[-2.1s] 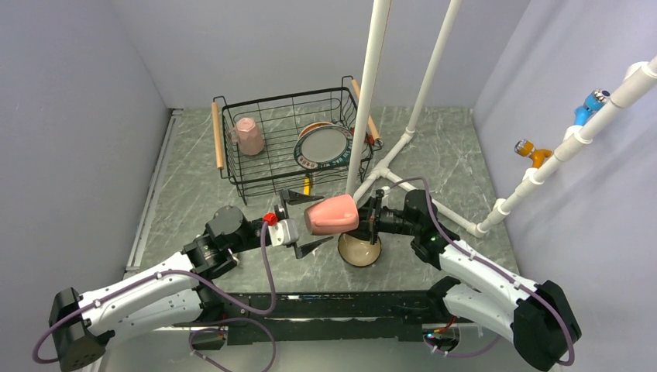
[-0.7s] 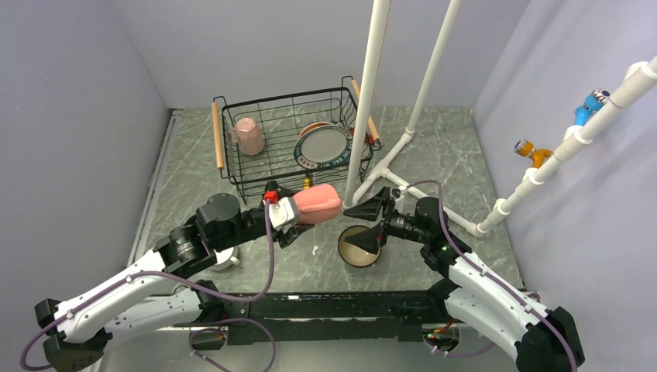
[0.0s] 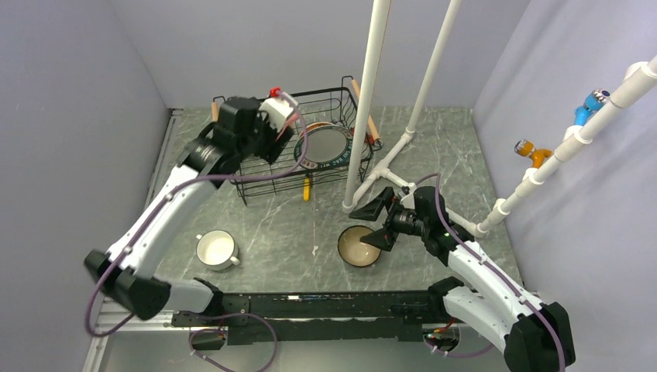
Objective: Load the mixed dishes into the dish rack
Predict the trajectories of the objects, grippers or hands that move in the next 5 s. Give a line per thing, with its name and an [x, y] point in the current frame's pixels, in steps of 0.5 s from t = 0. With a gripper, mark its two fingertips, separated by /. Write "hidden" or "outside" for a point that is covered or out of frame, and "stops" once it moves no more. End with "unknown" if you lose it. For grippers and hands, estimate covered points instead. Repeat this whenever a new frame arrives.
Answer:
robot's left gripper: [259, 127]/[279, 144] [263, 111]/[282, 125] [269, 120]/[286, 133] [270, 123]/[283, 138] [269, 123]/[282, 139] [266, 123]/[279, 138] [266, 121]/[279, 136] [265, 115]/[283, 134] [261, 106]/[280, 125] [260, 100]/[282, 118] [253, 119]/[282, 129]
robot's right gripper: [351, 215]/[360, 237] [359, 205]/[372, 226] [361, 205]/[375, 227] [362, 205]/[375, 227] [362, 207]/[375, 230] [362, 207]/[375, 230] [361, 206]/[374, 229] [361, 207]/[374, 229] [361, 207]/[374, 230] [361, 210]/[375, 230] [368, 217]/[391, 227]

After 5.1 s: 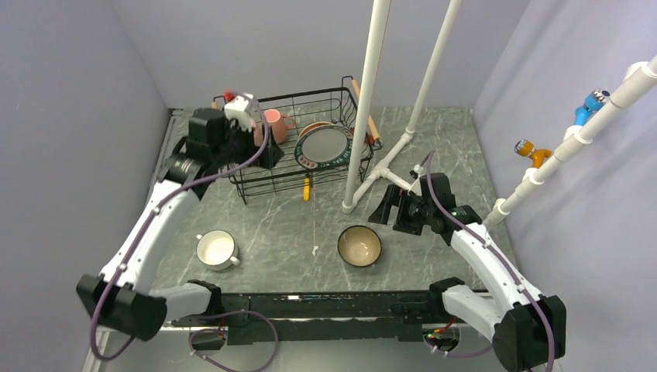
blue bowl with tan interior: [359, 247] [359, 247] [357, 244] [354, 239] [343, 247] [339, 241] [340, 238] stops
robot's left gripper: [255, 146]/[282, 153] [254, 207]/[278, 206] [263, 227]/[284, 223] [272, 236]/[289, 230] [305, 251]/[318, 248] [316, 244]/[326, 244] [318, 243]/[329, 242] [323, 239]/[334, 237] stops
robot's right gripper: [370, 219]/[393, 227] [362, 239]/[389, 240] [363, 241]/[388, 241] [370, 240]/[372, 240] [348, 246]/[350, 247] [340, 236]/[341, 236] [341, 235]/[342, 235] [344, 230]/[345, 230] [346, 229]/[347, 229] [347, 228]/[348, 228] [341, 226]/[347, 225]

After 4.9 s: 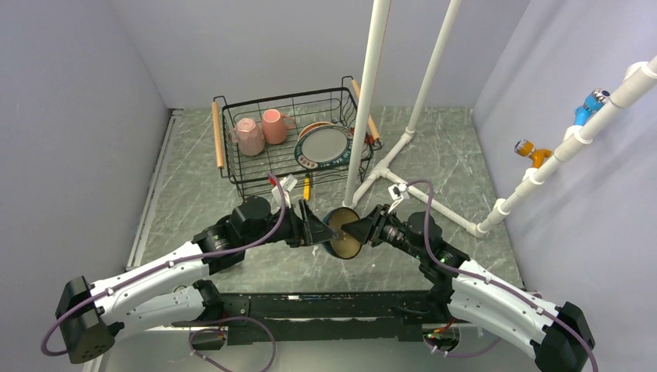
blue bowl with tan interior: [342, 233] [332, 234] [318, 215] [291, 167] [269, 141] [263, 143] [263, 148] [261, 154] [258, 158] [260, 160] [262, 162]
robot's left gripper: [324, 235]/[337, 234] [314, 236]/[329, 235] [301, 219]/[318, 216] [273, 173]/[293, 169] [252, 144]/[275, 140] [253, 143]/[276, 141] [251, 148]/[274, 147] [249, 152]/[272, 152] [247, 153]/[268, 156] [249, 155]/[270, 159] [248, 158]/[275, 163]
robot's right gripper: [342, 226]/[347, 225] [333, 227]/[349, 225] [334, 223]/[351, 220] [346, 208]/[366, 203] [351, 211]/[372, 207] [354, 211]/[377, 207] stops

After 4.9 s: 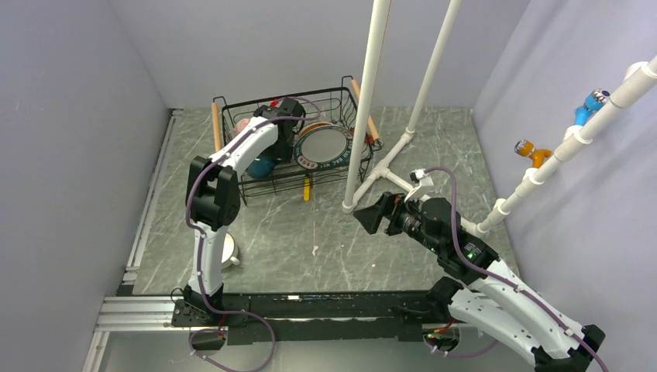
blue bowl with tan interior: [262, 161] [261, 166] [263, 166] [263, 166] [271, 160] [285, 154] stops
robot's left gripper: [248, 158]/[275, 163] [251, 156]/[278, 161] [252, 156]/[280, 159] [243, 165]/[269, 163] [261, 167]/[276, 165] [275, 157]/[288, 154] [267, 152]/[287, 148] [233, 169]/[261, 168] [205, 218]/[235, 217] [193, 235]/[224, 234] [185, 240]/[216, 238]
robot's right gripper: [355, 212]/[379, 209] [356, 213]/[379, 210] [354, 214]/[378, 211] [352, 215]/[377, 211] [351, 214]/[376, 210] [352, 213]/[377, 210] [352, 213]/[376, 210] [345, 216]/[368, 213] [287, 264]/[311, 250] [243, 270]/[263, 251] [222, 251]/[246, 240]

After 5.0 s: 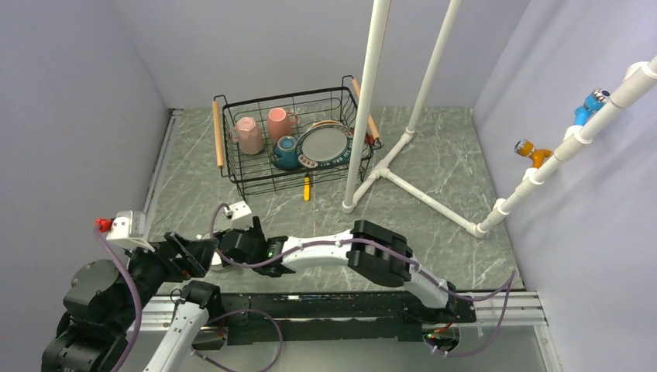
white two-handled soup bowl: [218, 250] [219, 254] [263, 256] [319, 233] [333, 224] [333, 223] [332, 218] [329, 219] [321, 220] [318, 212] [301, 189]
robot's left gripper: [185, 240]/[216, 238] [184, 239]/[215, 237] [185, 238]/[215, 235] [239, 228]/[258, 223] [288, 231]/[293, 221] [312, 242]/[315, 234] [317, 237]/[317, 232] [316, 241]/[316, 238] [311, 243]/[311, 242] [310, 239]/[310, 238] [301, 223]/[302, 222]
robot's right gripper: [222, 250]/[247, 240] [230, 243]/[239, 239] [265, 244]/[268, 243] [329, 214]/[332, 212] [339, 202]/[341, 199] [338, 200]/[340, 197] [336, 196]/[338, 193] [331, 197]/[333, 194] [324, 200]/[325, 196] [316, 206]/[324, 190] [321, 215]/[342, 181]

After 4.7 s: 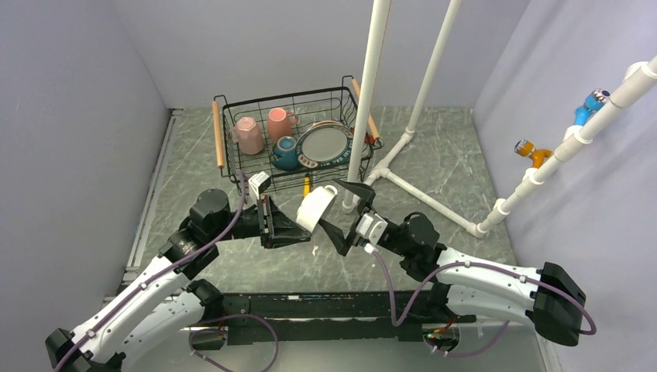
white two-handled soup bowl: [316, 209] [290, 173] [274, 150] [259, 152] [253, 162] [252, 166] stops
robot's left gripper: [309, 235]/[309, 234] [286, 197]/[287, 197] [274, 170]/[276, 170] [263, 164]/[265, 163] [265, 176]/[267, 175] [265, 181]/[266, 180] [268, 181]/[270, 180] [266, 193]/[280, 186] [263, 172]/[288, 158] [248, 123]/[276, 113] [173, 153]/[202, 160]
robot's right gripper: [312, 215]/[331, 180] [334, 211]/[359, 182] [353, 207]/[381, 190] [355, 210]/[384, 194] [353, 212]/[382, 195] [352, 212]/[380, 195] [352, 212]/[380, 195] [352, 211]/[381, 195] [354, 210]/[383, 194] [373, 193]/[406, 184] [409, 172]/[444, 169]

